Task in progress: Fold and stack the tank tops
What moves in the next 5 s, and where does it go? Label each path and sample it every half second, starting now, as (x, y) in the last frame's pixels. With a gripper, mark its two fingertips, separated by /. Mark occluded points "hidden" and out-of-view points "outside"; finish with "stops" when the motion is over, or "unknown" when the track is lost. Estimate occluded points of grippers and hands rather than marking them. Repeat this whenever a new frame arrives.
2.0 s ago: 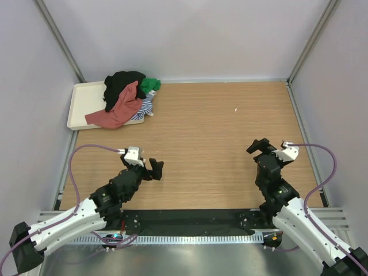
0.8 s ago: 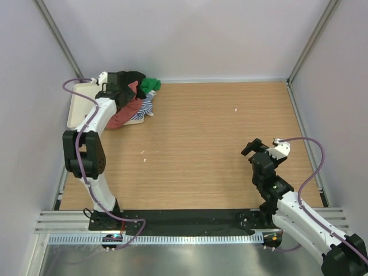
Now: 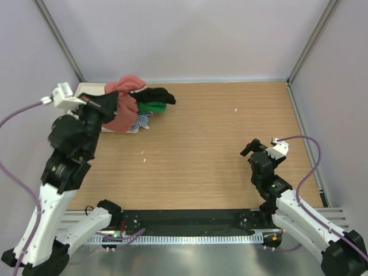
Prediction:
red tank top: (122, 103) (153, 132) (192, 120) (247, 128) (244, 137) stops
black tank top: (151, 96) (196, 144) (193, 145) (193, 145) (193, 145) (193, 145) (182, 139) (115, 106) (93, 117) (92, 114) (92, 114)
green tank top: (151, 106) (164, 125) (157, 123) (160, 126) (160, 126) (160, 126) (153, 118) (96, 86) (73, 124) stops
blue and white striped tank top: (136, 117) (130, 115) (128, 113) stops
robot's left gripper: (117, 91)/(118, 91) (158, 92)/(158, 92) (207, 64)/(208, 64) (240, 80)/(259, 73) (157, 126)/(178, 121) (154, 142)/(172, 143) (162, 137)/(162, 136) (78, 99)/(85, 86) (118, 109)/(133, 96) (157, 132)/(177, 129) (175, 129)/(190, 126)
robot's right gripper: (249, 144)/(266, 155) (249, 144)/(266, 154) (253, 144)/(270, 155) (269, 144)/(282, 158) (263, 149)/(278, 162) (261, 147)/(277, 160) (260, 146)/(276, 159) (257, 147)/(273, 158) (252, 147)/(269, 156) (238, 146)/(252, 150) (241, 146)/(254, 152)

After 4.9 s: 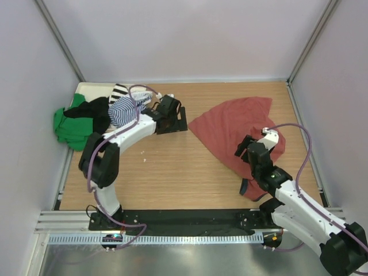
red tank top: (244, 137) (244, 137) (244, 137) (234, 138) (210, 141) (204, 143) (207, 137) (205, 131) (204, 128) (205, 125) (208, 119)
robot's left gripper: (168, 132)/(185, 129) (180, 129)/(191, 127) (186, 125)/(193, 125) (186, 130)/(186, 130) (141, 120)/(141, 120) (140, 140)/(140, 140) (143, 143)/(143, 142) (150, 143)/(150, 143) (149, 143)/(149, 143) (148, 143)/(148, 143) (157, 127)/(157, 127)
robot's right gripper: (240, 145)/(254, 151) (242, 150)/(254, 155) (243, 151)/(254, 157) (243, 153)/(254, 158) (240, 155)/(253, 161) (247, 159)/(252, 161) (241, 107)/(252, 115) (239, 144)/(248, 148) (232, 159)/(241, 163) (235, 153)/(235, 153) (239, 124)/(240, 124)

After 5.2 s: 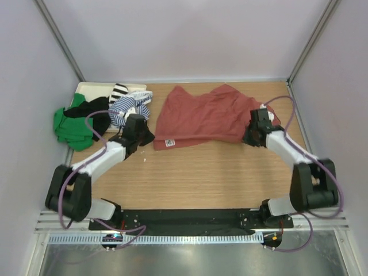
red tank top: (209, 117) (212, 124) (214, 132) (213, 130) (214, 127) (214, 127) (214, 127) (214, 127) (215, 129) (217, 136) (219, 142)
robot's left gripper: (154, 136)/(154, 136) (149, 165)/(149, 165) (150, 156)/(150, 156) (154, 137)/(154, 137) (157, 127)/(158, 127) (153, 123)/(165, 118) (153, 147)/(162, 143) (157, 149)/(167, 145) (163, 145)/(166, 144) (160, 147)/(160, 147) (148, 166)/(163, 162)
robot's right gripper: (245, 141)/(245, 141) (252, 166)/(252, 166) (254, 167)/(254, 167) (254, 148)/(255, 148) (254, 137)/(254, 138) (254, 128)/(266, 137) (256, 146)/(265, 152) (254, 148)/(262, 155) (257, 147)/(258, 147) (269, 157)/(269, 157) (273, 155)/(277, 160)

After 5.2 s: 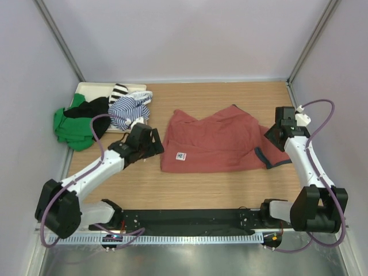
red tank top: (221, 144) (221, 144) (221, 144) (220, 142) (217, 136) stops
robot's left gripper: (147, 153)/(163, 148) (162, 116)/(175, 111) (171, 117)/(179, 113) (170, 111)/(170, 111) (164, 105)/(164, 105) (160, 95)/(170, 89) (160, 106)/(171, 102) (160, 133)/(171, 130) (158, 136)/(168, 134) (161, 131)/(170, 129) (166, 132)/(168, 131)
robot's right gripper: (270, 139)/(279, 146) (246, 110)/(257, 117) (225, 104)/(233, 108) (235, 102)/(235, 102) (237, 100)/(237, 100) (235, 90)/(244, 96) (244, 107)/(252, 111) (245, 142)/(253, 147) (248, 144)/(250, 145) stops

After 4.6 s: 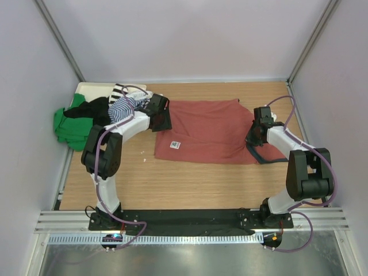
red tank top: (216, 133) (216, 133) (216, 133) (216, 133) (216, 133) (216, 133) (215, 131) (214, 127) (213, 116) (204, 101) (202, 113)
robot's left gripper: (162, 130)/(170, 128) (167, 132)/(167, 132) (166, 131)/(167, 131) (165, 128)/(171, 127) (169, 130)/(169, 130) (166, 124)/(167, 124) (163, 125)/(163, 125) (155, 120)/(155, 120) (155, 100)/(156, 100) (120, 73)/(120, 73) (94, 87)/(94, 87)
robot's right gripper: (248, 143)/(249, 143) (248, 142)/(248, 142) (248, 142)/(248, 142) (248, 142)/(248, 142) (248, 142)/(248, 142) (248, 140)/(248, 140) (247, 133)/(248, 133) (245, 124)/(245, 124) (249, 98)/(249, 98) (281, 66)/(282, 66) (319, 96)/(319, 96)

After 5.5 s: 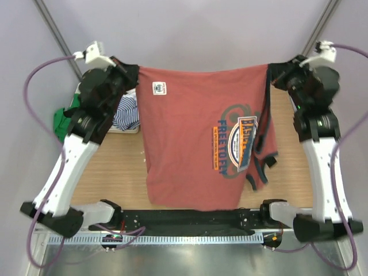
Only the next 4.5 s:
red tank top: (204, 136) (196, 69) (203, 104) (207, 134) (206, 139) (206, 138) stops
robot's left gripper: (136, 64)/(136, 64) (128, 37)/(128, 37) (152, 135)/(152, 135) (145, 151)/(145, 151) (143, 162)/(143, 161) (142, 151)/(143, 150) (143, 146)/(143, 146) (143, 145)/(143, 145) (144, 143)/(144, 143) (143, 142)/(147, 139)
robot's right gripper: (273, 64)/(273, 64) (273, 33)/(273, 33) (251, 131)/(251, 131) (250, 153)/(250, 153) (248, 156)/(248, 156) (248, 145)/(248, 145) (246, 140)/(246, 140) (244, 136)/(244, 137) (244, 136)/(244, 136) (244, 133)/(248, 136)

